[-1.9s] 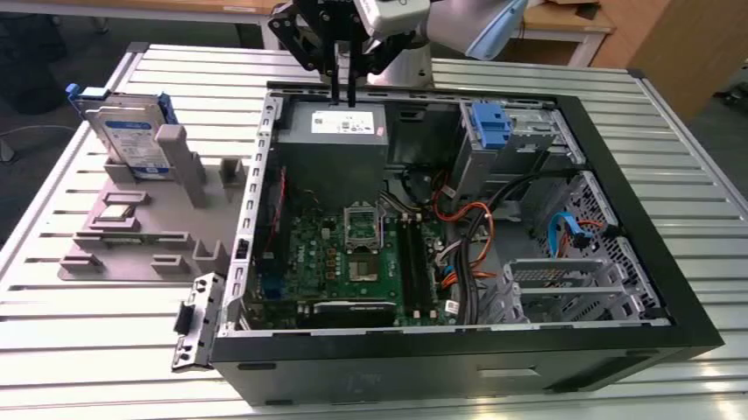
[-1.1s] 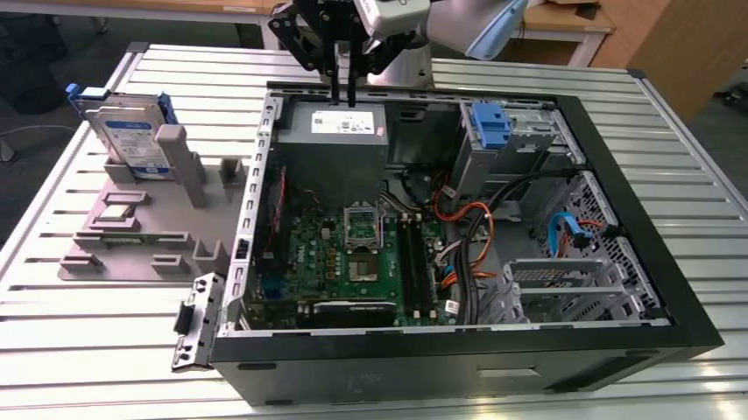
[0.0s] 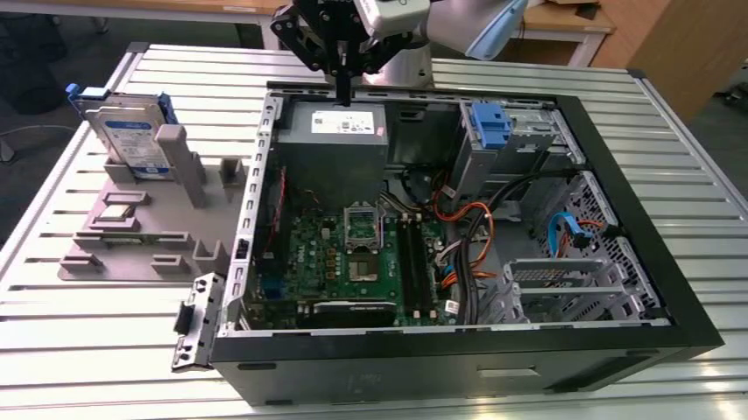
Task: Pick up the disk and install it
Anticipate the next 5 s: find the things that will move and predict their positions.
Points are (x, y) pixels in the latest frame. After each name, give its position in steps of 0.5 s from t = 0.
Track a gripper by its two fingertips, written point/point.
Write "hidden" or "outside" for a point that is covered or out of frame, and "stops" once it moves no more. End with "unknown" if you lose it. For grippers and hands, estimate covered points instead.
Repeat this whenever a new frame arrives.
gripper: (347, 102)/(346, 102) (340, 102)/(339, 102) (330, 102)/(329, 102) (321, 102)/(321, 102) (316, 102)/(315, 102) (316, 102)/(315, 102) (316, 102)/(315, 102) (315, 102)/(314, 102) (305, 102)/(305, 102) (291, 102)/(290, 102) (275, 101)/(275, 101)

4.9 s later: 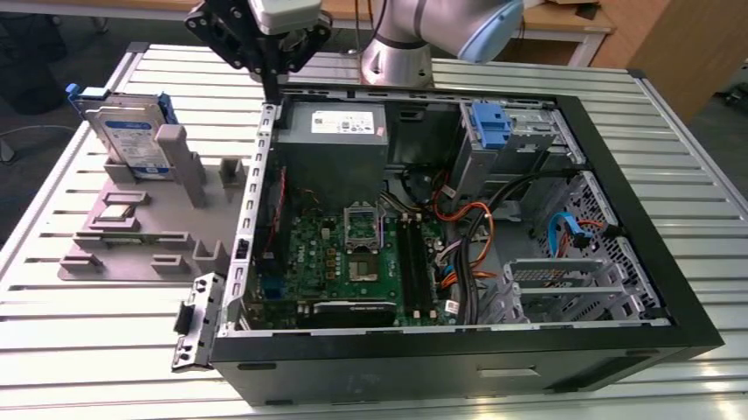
gripper: (278, 102)/(278, 101) (265, 101)/(265, 101) (253, 101)/(252, 101) (238, 101)/(238, 101) (223, 100)/(222, 100) (207, 100)/(207, 100) (192, 100)/(191, 100) (175, 100)/(175, 99) (159, 100)/(158, 100) (146, 100)/(145, 100) (136, 101)/(136, 101)

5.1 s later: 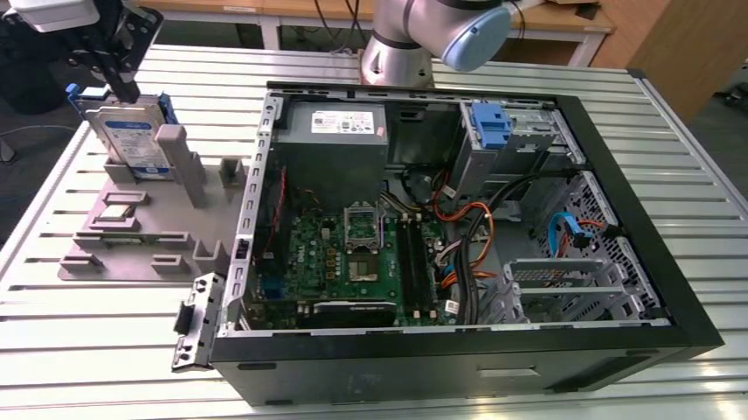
gripper: (135, 100)/(134, 100) (130, 100)/(130, 100) (128, 99)/(128, 99) (127, 98)/(126, 98) (125, 95)/(124, 95) (123, 90)/(122, 90) stops

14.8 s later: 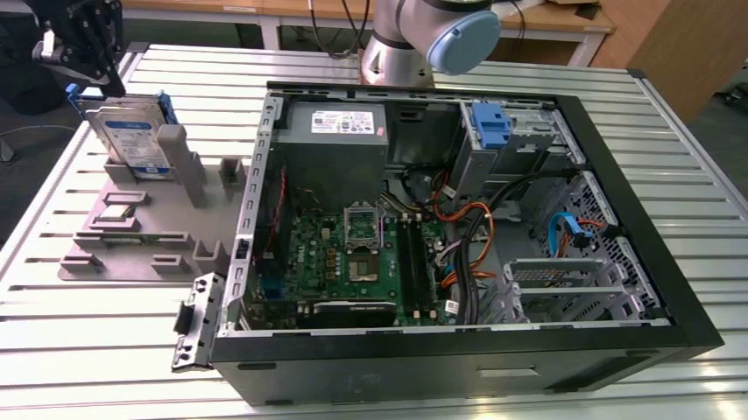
gripper: (118, 96)/(118, 97) (119, 96)/(119, 96) (119, 96)/(119, 96) (120, 95)/(118, 97) (123, 90)/(115, 102) (125, 85)/(111, 106) (127, 78)/(106, 109) (128, 78)/(107, 109) (128, 80)/(109, 111) (128, 85)/(110, 116) (130, 91)/(113, 122)

